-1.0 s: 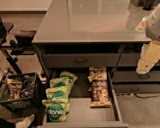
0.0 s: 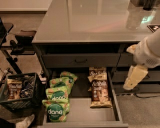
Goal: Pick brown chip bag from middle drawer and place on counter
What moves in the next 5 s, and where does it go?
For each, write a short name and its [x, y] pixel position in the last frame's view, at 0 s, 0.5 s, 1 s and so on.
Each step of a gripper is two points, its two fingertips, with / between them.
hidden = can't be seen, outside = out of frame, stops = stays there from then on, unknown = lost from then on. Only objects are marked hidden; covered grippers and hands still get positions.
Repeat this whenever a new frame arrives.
robot gripper with yellow fingers: [126, 88]/[127, 50] [117, 96]/[118, 61] [113, 99]/[114, 67] [110, 100]/[112, 70] [105, 99]/[111, 72] [103, 95]/[110, 71] [101, 94]/[110, 71] [100, 94]/[109, 72] [98, 95]/[108, 74] [96, 96]/[107, 77] [95, 97]/[106, 79]

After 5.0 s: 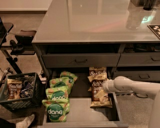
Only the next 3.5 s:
brown Sea Salt chip bag: [100, 91] [100, 91] [100, 92] [100, 93] [100, 93] [101, 94] [103, 95] [104, 91]
robot gripper with yellow fingers: [95, 97]/[106, 79] [94, 97]/[104, 81] [94, 95]/[102, 84] [95, 92]/[100, 87] [96, 91]/[98, 88] [98, 93]/[100, 89] [102, 95]/[104, 91] [104, 91]/[106, 87]

